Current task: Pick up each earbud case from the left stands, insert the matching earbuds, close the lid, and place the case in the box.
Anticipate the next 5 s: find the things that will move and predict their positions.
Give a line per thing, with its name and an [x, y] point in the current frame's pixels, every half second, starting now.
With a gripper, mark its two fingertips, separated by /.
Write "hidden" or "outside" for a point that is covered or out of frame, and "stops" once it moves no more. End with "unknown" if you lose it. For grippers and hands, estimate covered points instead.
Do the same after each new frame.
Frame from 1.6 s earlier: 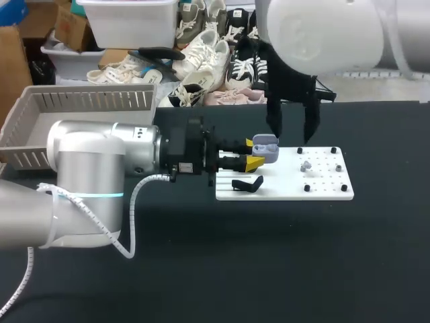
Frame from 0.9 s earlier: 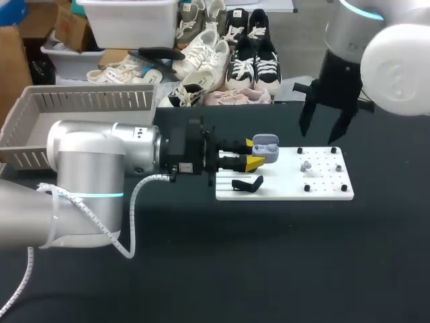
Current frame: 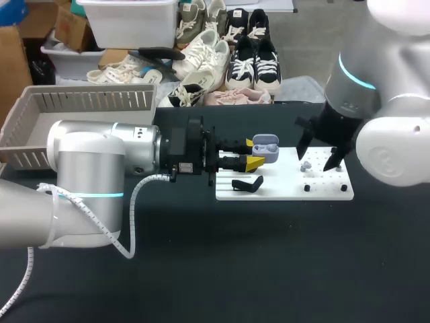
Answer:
lavender earbud: [306, 166] [306, 166] [306, 166] [306, 166] [307, 165] [309, 162] [313, 154] [320, 135] [308, 130] [275, 132] [264, 134]
robot's right gripper: [305, 158]/[326, 167] [304, 161]/[321, 168] [302, 162]/[318, 169] [303, 164]/[316, 170] [305, 164]/[314, 168] [306, 163]/[311, 165] [314, 154]/[320, 157] [322, 131]/[329, 133] [305, 124]/[313, 124] [267, 134]/[275, 132] [261, 133]/[268, 132]

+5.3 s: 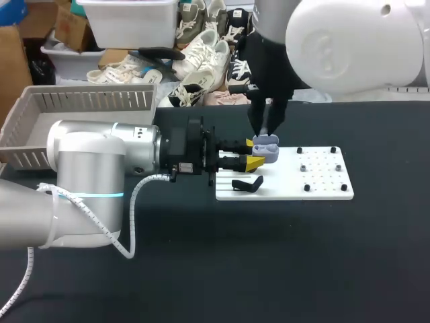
lavender earbud case: [265, 149] [265, 149] [265, 149] [265, 149] [265, 149] [266, 149] [266, 149] [266, 149] [266, 149] [266, 151] [239, 144]
lavender earbud: [264, 134] [263, 136] [262, 139] [261, 142] [261, 144] [261, 146] [261, 147] [261, 147] [261, 147] hidden hidden
robot's right gripper: [260, 133]/[268, 132] [253, 137]/[261, 135] [259, 137]/[266, 135] [258, 141]/[265, 139] [258, 143]/[265, 141] [258, 147]/[265, 146] [249, 144]/[270, 139] [258, 119]/[297, 117] [272, 131]/[309, 131] [270, 138]/[309, 137] [277, 123]/[322, 121]

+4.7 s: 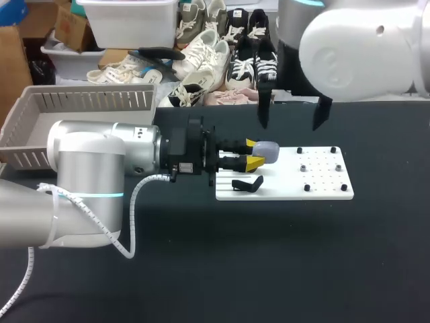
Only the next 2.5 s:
lavender earbud case: [266, 152] [221, 139] [175, 126] [136, 116] [123, 119] [109, 122]
robot's left gripper: [262, 150]/[263, 159] [249, 141]/[251, 150] [182, 130]/[185, 138] [120, 112]/[125, 120] [94, 95]/[101, 101] [97, 82]/[111, 96]
robot's right gripper: [269, 126]/[314, 127] [285, 126]/[327, 124] stops

